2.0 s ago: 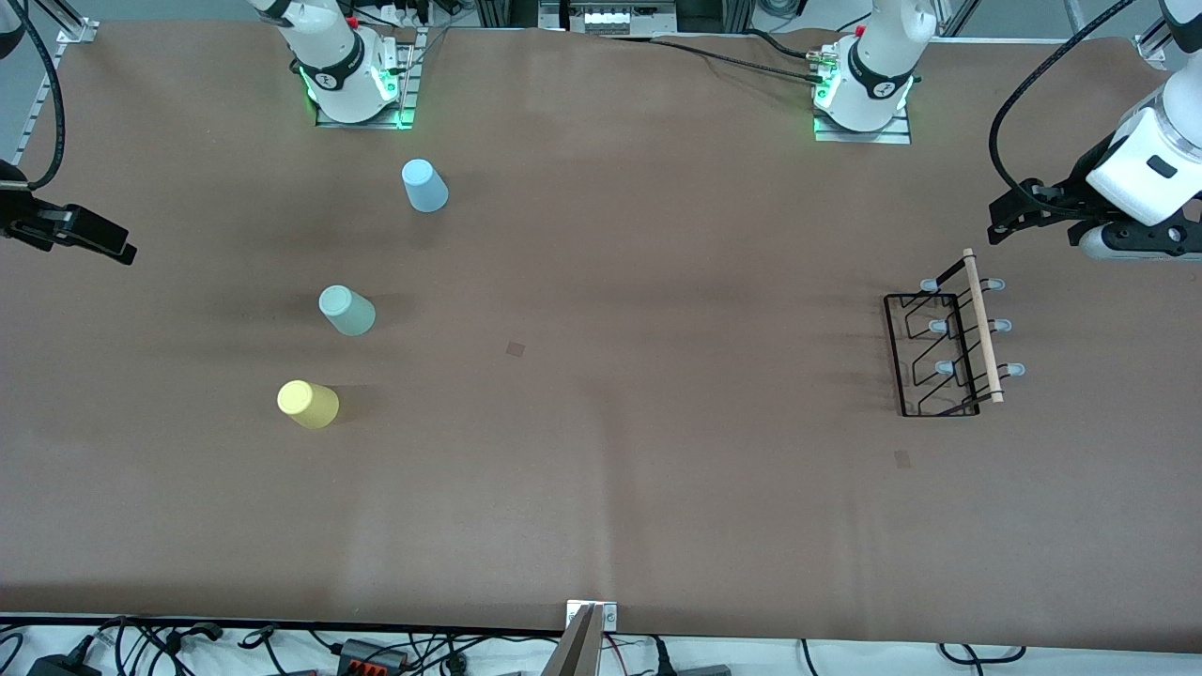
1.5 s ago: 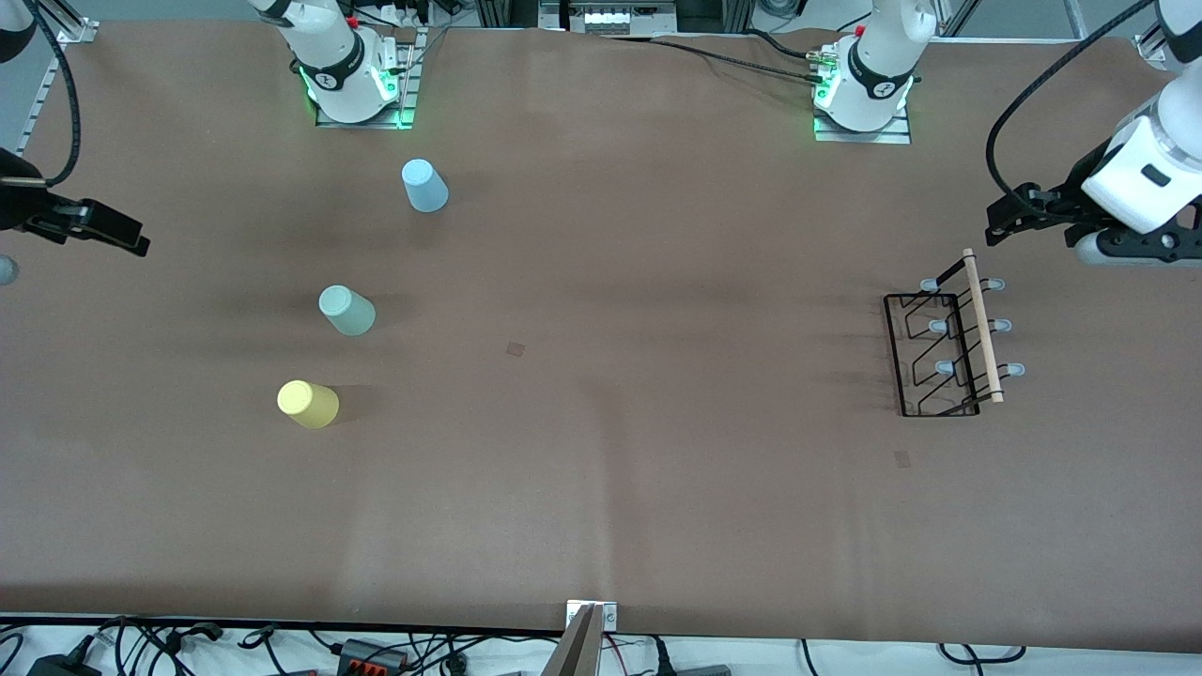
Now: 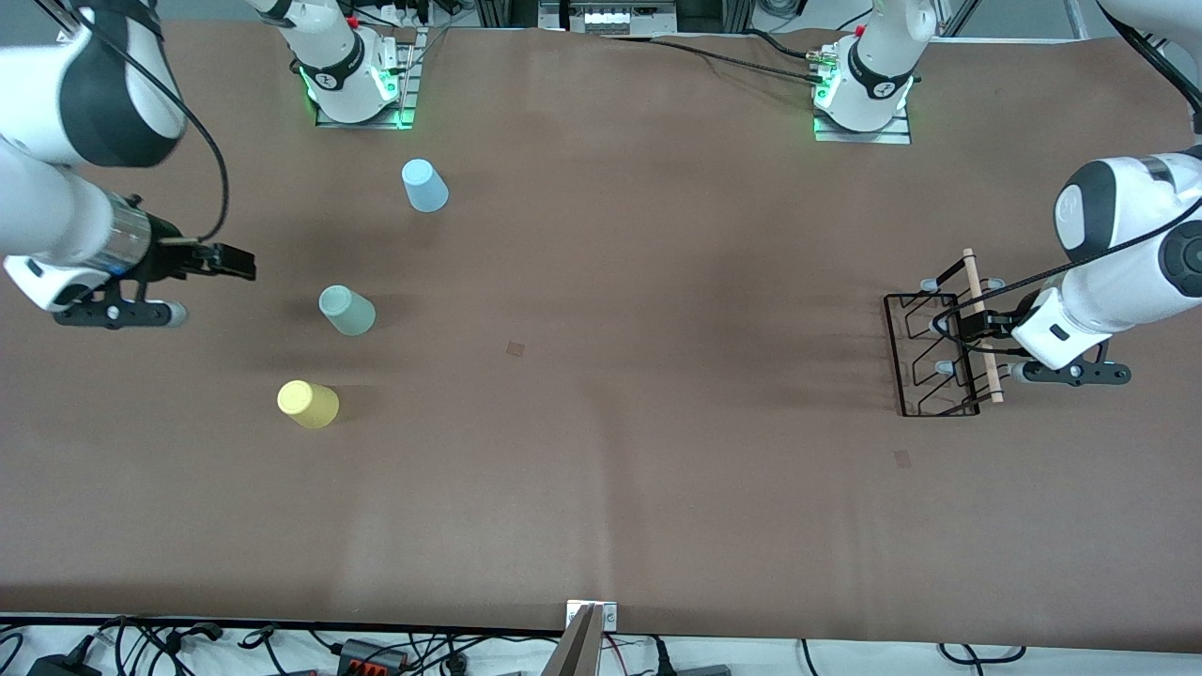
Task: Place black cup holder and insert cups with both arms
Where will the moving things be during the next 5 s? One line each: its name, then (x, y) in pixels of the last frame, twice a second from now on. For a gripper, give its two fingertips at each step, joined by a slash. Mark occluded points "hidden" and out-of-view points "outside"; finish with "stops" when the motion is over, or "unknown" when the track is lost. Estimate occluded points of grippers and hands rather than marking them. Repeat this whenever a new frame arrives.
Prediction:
black wire cup holder with wooden handle: (948, 344) (948, 344) (944, 342) (923, 336) (896, 331) (787, 332) (678, 334) (633, 329) stops
robot's left gripper: (969, 336)/(1029, 337) (963, 328)/(1002, 330) (975, 328)/(984, 328) (979, 322)/(989, 322) (913, 308)/(924, 309) (741, 301)/(751, 302) (655, 309)/(665, 309) (622, 300)/(631, 299) (623, 302)/(632, 302) (623, 302)/(632, 302) (612, 307)/(651, 307)
robot's right gripper: (188, 275)/(251, 275) (235, 299)/(291, 304) (261, 306)/(314, 311) (288, 300)/(338, 305) (300, 304)/(348, 308) (310, 303)/(358, 307) (313, 298)/(361, 303) (314, 298)/(361, 303) stops

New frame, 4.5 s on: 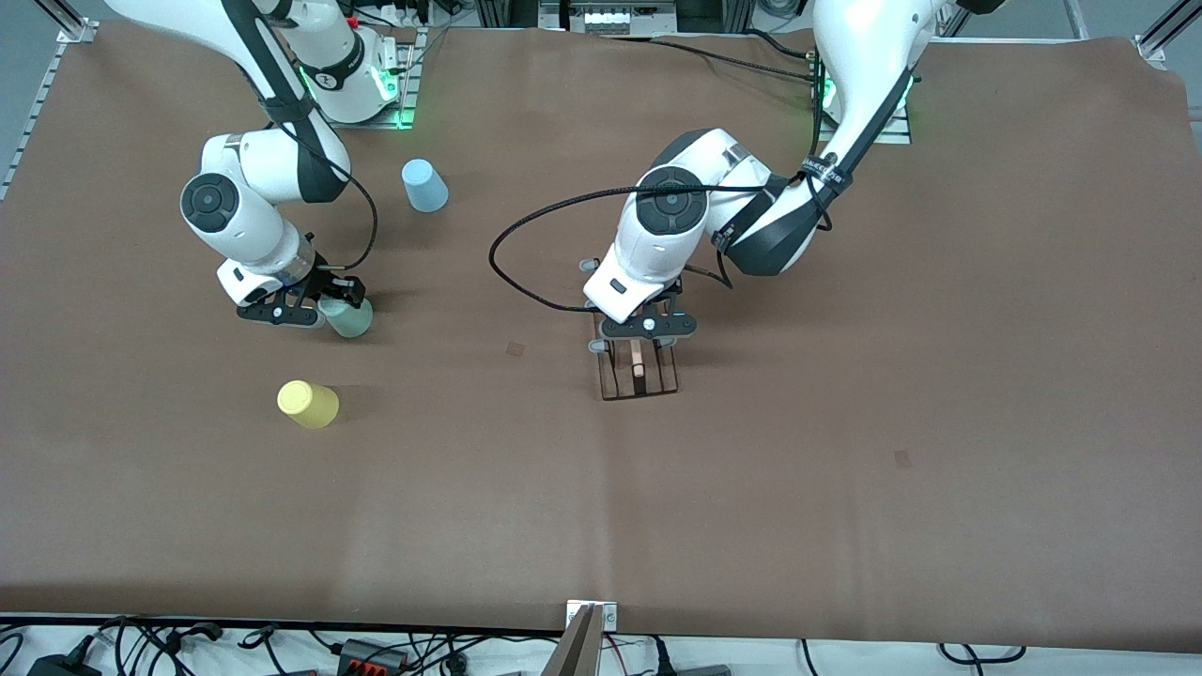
pale green cup: (344, 312) (344, 313) (356, 300) (410, 272) (522, 224) (563, 229) (577, 249) (583, 261) (586, 270) (592, 280) (595, 282)
robot's left gripper: (623, 302)/(632, 302) (611, 307)/(652, 307) (655, 309)/(717, 314) (864, 305)/(937, 316) (959, 279)/(1035, 286) (1003, 265)/(1079, 270) (1009, 261)/(1084, 265) (1007, 260)/(1083, 265) (1004, 256)/(1080, 261) stops
robot's right gripper: (323, 301)/(355, 304) (322, 303)/(354, 306) (306, 296)/(341, 300) (403, 255)/(438, 266) (513, 192)/(548, 207) (546, 205)/(579, 221) (561, 223)/(594, 239) (573, 236)/(606, 251) (570, 242)/(603, 256) (561, 240)/(609, 261) (514, 269)/(565, 290)

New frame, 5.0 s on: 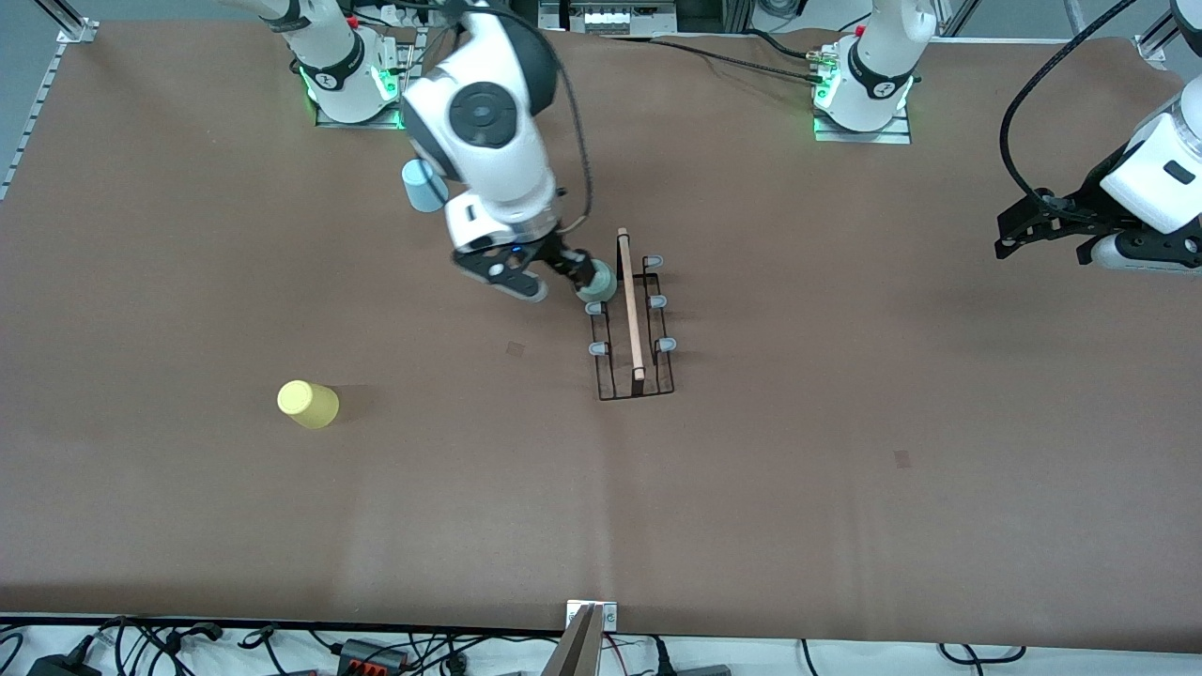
yellow cup: (308, 404) (308, 404) (308, 404) (308, 404) (308, 404) (308, 404) (308, 404) (308, 405) (308, 407) (402, 375) (497, 343)
robot's right gripper: (525, 265)/(575, 287) (367, 322)/(425, 335) (248, 353)/(307, 359) (257, 371)/(309, 378) (263, 389)/(314, 396) (268, 397)/(318, 403) (273, 399)/(322, 405) (283, 402)/(316, 406) (281, 404)/(315, 407) (349, 372)/(385, 381) (507, 319)/(541, 335)

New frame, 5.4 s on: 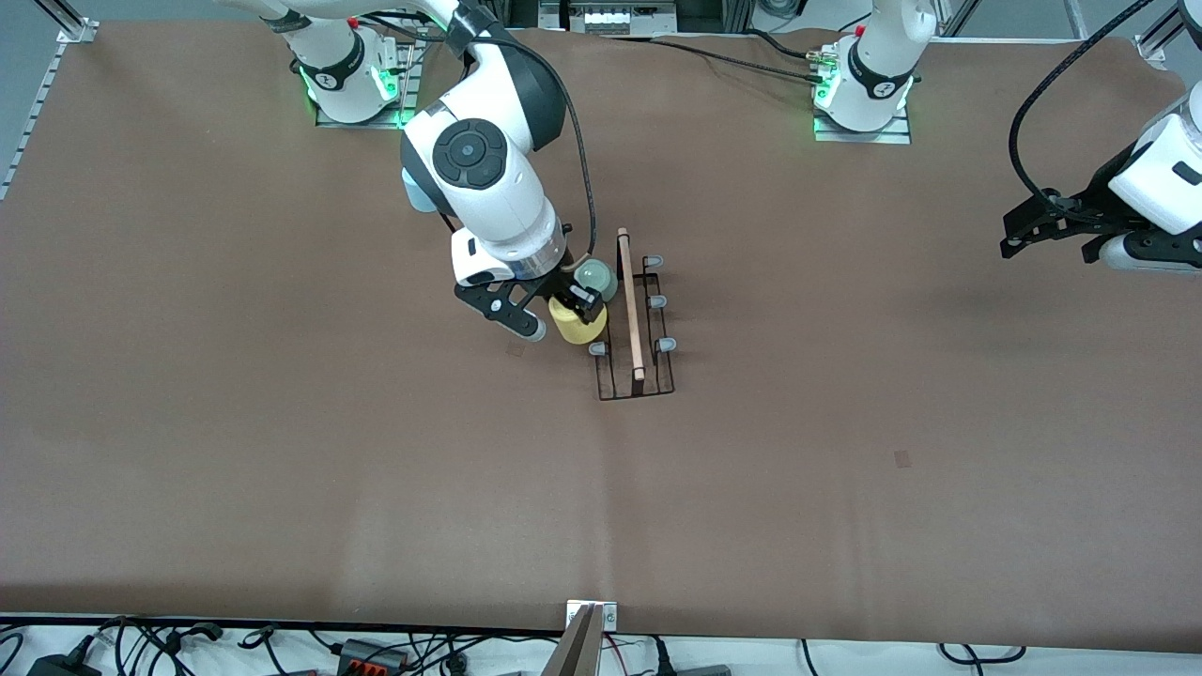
yellow cup: (577, 315) (588, 333) (598, 340) (601, 346) stops
robot's right gripper: (554, 301)/(586, 319) (564, 320)/(596, 337) (575, 327)/(607, 343) (579, 324)/(612, 340) (552, 318)/(601, 340) (370, 315)/(431, 329) (144, 291)/(207, 309) outside/(50, 245) outside/(74, 240) (23, 234)/(98, 241) (26, 236)/(101, 243)

